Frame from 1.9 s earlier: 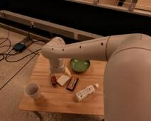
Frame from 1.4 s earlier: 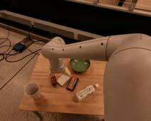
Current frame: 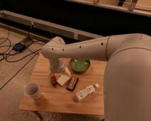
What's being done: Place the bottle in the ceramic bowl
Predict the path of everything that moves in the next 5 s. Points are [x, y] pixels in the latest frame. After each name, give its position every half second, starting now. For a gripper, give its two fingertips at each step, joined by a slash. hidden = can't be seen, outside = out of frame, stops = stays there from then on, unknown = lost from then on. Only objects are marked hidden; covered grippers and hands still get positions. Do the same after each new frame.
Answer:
robot's right gripper: [51, 78]/[68, 77] [51, 78]/[68, 77] [54, 78]/[72, 77] [59, 77]/[77, 77] [68, 77]/[85, 78] [76, 80]/[92, 82] [79, 84]/[91, 87] [80, 85]/[92, 88] [81, 86]/[92, 88] [81, 85]/[92, 88] [80, 85]/[94, 88]

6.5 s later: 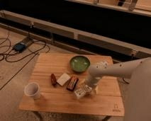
clear plastic bottle with white label: [85, 91] [85, 91] [84, 91] [84, 91] [84, 91] [86, 84] [87, 78] [88, 69] [86, 62] [83, 63] [81, 64]
robot's right gripper: [80, 85]/[94, 93] [78, 87]/[90, 94] [82, 89]/[86, 92] [85, 91]/[86, 91] [85, 90]/[86, 90] [86, 82]/[87, 82] [87, 77]/[88, 77] [87, 70]/[88, 70] [86, 61]/[87, 61] [83, 62]/[84, 62] [81, 62]/[82, 63]

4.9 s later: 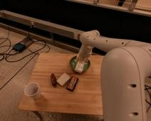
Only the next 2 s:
robot's right gripper: [81, 62]/[82, 62] [77, 62]/[84, 63] [74, 62]/[86, 63] [74, 62]/[86, 63] [72, 61]/[85, 62]

